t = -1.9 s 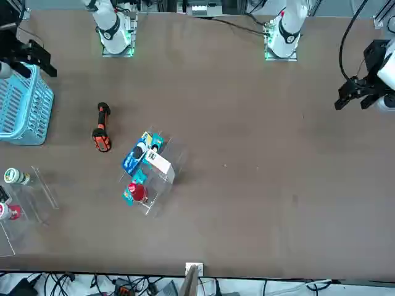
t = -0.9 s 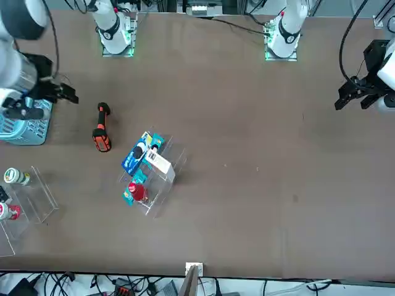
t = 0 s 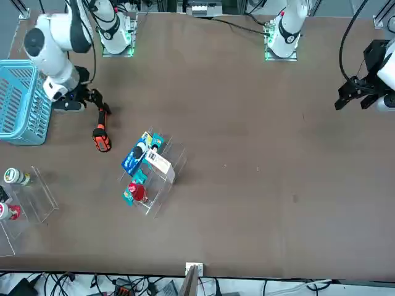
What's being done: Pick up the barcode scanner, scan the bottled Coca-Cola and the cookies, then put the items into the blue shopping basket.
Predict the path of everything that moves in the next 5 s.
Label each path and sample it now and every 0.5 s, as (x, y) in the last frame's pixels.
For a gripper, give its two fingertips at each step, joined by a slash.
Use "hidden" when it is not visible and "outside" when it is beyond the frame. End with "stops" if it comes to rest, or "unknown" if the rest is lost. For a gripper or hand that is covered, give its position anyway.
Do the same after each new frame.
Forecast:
orange and black barcode scanner: (102, 128) (102, 128) (102, 128) (102, 128) (101, 128) (100, 129) (93, 131) (89, 129) (95, 129) (103, 131) (110, 133)
left gripper: (102, 107)/(86, 107) (105, 115)/(90, 115) (107, 121)/(93, 121) (108, 122)/(95, 122) (107, 123)/(97, 122) (105, 123)/(98, 123) (99, 125)/(90, 124) (95, 123)/(86, 122) (100, 122)/(92, 122) (107, 123)/(100, 125) (113, 125)/(108, 128)

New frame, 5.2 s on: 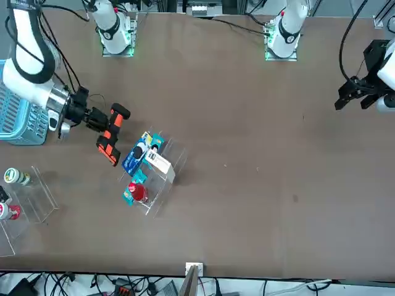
orange and black barcode scanner: (112, 134) (118, 138) (126, 143) (132, 145) (132, 147) (132, 150) (132, 151) (134, 146) (139, 136) (144, 127) (145, 129)
left gripper: (114, 126)/(110, 129) (120, 132)/(117, 134) (128, 137)/(126, 139) (133, 139)/(131, 141) (134, 141)/(131, 144) (134, 144)/(131, 146) (133, 145)/(131, 147) (135, 139)/(133, 141) (141, 130)/(138, 132) (146, 120)/(143, 123) (147, 122)/(144, 125)

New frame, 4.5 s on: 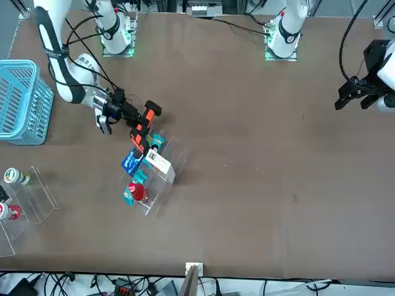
orange and black barcode scanner: (144, 127) (145, 129) (145, 131) (144, 135) (143, 139) (125, 144) (113, 139) (101, 130) (98, 126) (101, 126) (103, 124)
left gripper: (146, 120)/(143, 123) (147, 122)/(144, 125) (146, 125)/(143, 128) (145, 129)/(142, 131) (144, 133)/(141, 135) (128, 137)/(124, 139) (116, 133)/(113, 136) (105, 125)/(99, 127) (101, 121)/(94, 122) (104, 121)/(97, 121) (107, 119)/(100, 119)

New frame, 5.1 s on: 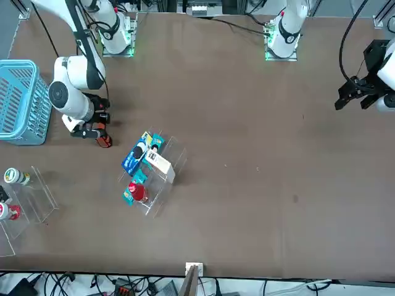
left gripper: (108, 119)/(101, 119) (104, 123)/(93, 123) (99, 126)/(85, 126) (98, 130)/(81, 130) (111, 138)/(90, 137) (129, 157)/(109, 152) (139, 170)/(120, 163) (142, 179)/(125, 173) (144, 186)/(127, 182) (141, 187)/(129, 184) (139, 188)/(130, 185)

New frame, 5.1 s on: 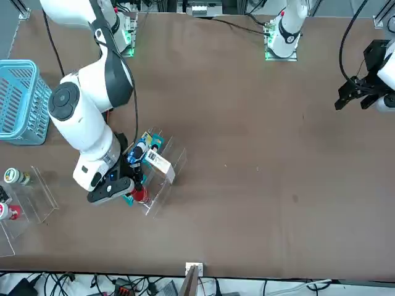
red Coca-Cola bottle: (139, 193) (120, 178) (101, 164) (73, 141) (41, 116) (9, 90) (7, 91) (6, 93) (9, 100) (11, 106) (11, 106)
left gripper: (138, 188)/(130, 185) (118, 173)/(109, 172) (98, 158)/(89, 160) outside outside outside outside outside outside (6, 97)/(0, 103) (9, 98)/(1, 109)

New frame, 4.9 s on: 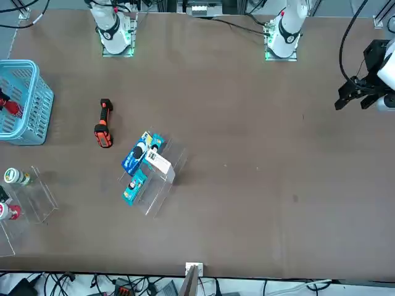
left gripper: (9, 99)/(1, 109) (9, 95)/(0, 109) outside outside (43, 113)/(22, 136) (63, 118)/(43, 139) (104, 129)/(85, 146) (144, 140)/(127, 152) (155, 146)/(139, 156) (157, 150)/(141, 160) (158, 154)/(143, 164)

